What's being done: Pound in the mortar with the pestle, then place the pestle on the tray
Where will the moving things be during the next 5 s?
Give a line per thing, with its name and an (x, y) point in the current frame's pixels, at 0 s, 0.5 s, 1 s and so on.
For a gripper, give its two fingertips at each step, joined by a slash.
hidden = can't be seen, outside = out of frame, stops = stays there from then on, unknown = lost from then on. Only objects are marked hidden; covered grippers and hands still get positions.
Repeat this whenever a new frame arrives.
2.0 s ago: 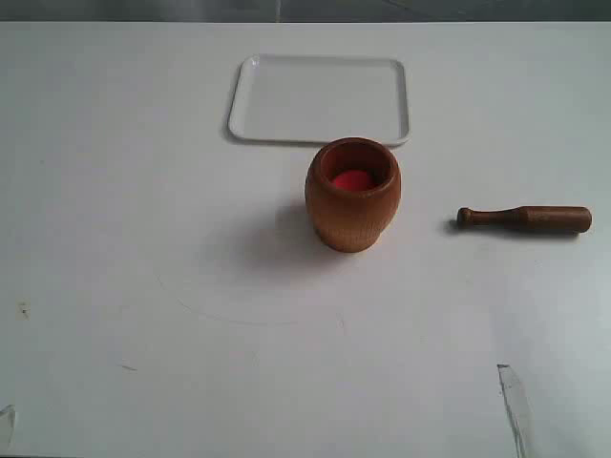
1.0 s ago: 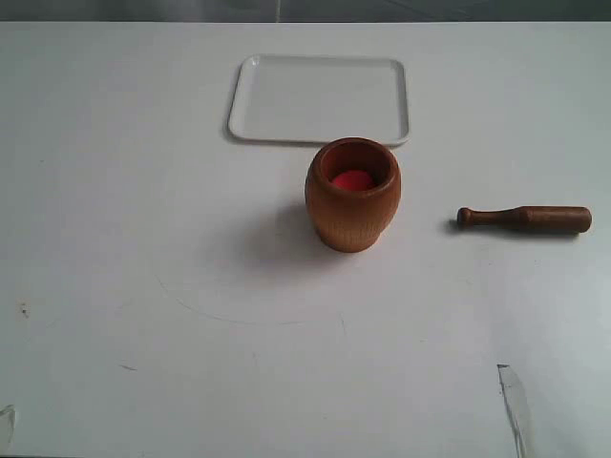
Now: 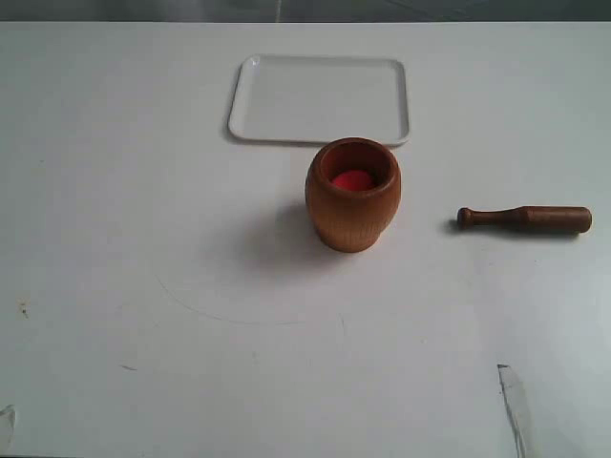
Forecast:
brown wooden pestle: (526, 219) (526, 219) (526, 219) (526, 219) (526, 219) (526, 219) (526, 219) (528, 223) (526, 115) (475, 59) (393, 56)
robot's right gripper: outside outside outside (542, 159)/(542, 159) (501, 212)/(501, 212) (483, 227)/(486, 197) (475, 238)/(480, 202) (484, 230)/(484, 214) (486, 136)/(495, 119) outside outside

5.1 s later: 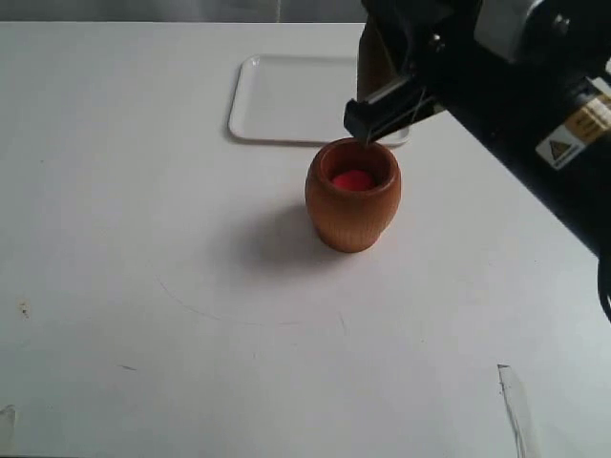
brown wooden pestle: (377, 55) (347, 109) (342, 132) (351, 119) (373, 58) (348, 124) (356, 94) (377, 43) (370, 50) (362, 58) (351, 92)
robot's right gripper: outside (318, 85)/(338, 74) (323, 82)/(343, 71) (327, 106)/(345, 96) outside (325, 113)/(343, 104) (343, 12)/(366, 2) outside (316, 119)/(333, 108) (331, 22)/(353, 10) (336, 4)/outside

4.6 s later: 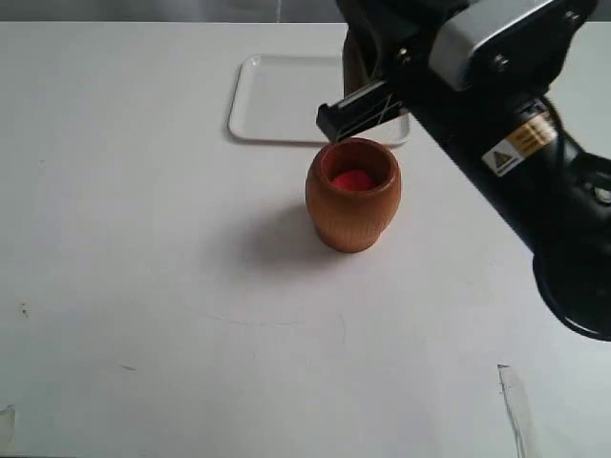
brown wooden pestle: (361, 59) (348, 100) (336, 140) (389, 29) (351, 28) (324, 62) (319, 90) (322, 106) (312, 109) (300, 126) (299, 126)
robot's right gripper: outside (320, 62)/(340, 49) (311, 114)/(328, 102) outside outside (289, 20)/(302, 11) (290, 79)/(300, 71) (291, 92)/(302, 85) (285, 81)/(305, 67) (295, 5)/(296, 5) outside

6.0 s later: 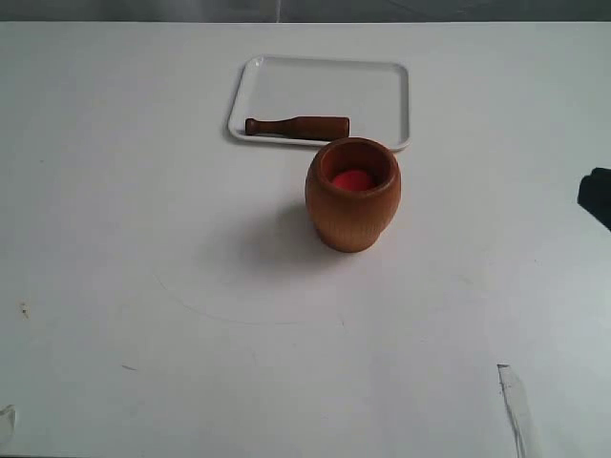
robot's right gripper: (592, 181)/(592, 181) (598, 182)/(598, 182) outside outside outside outside outside outside outside stops

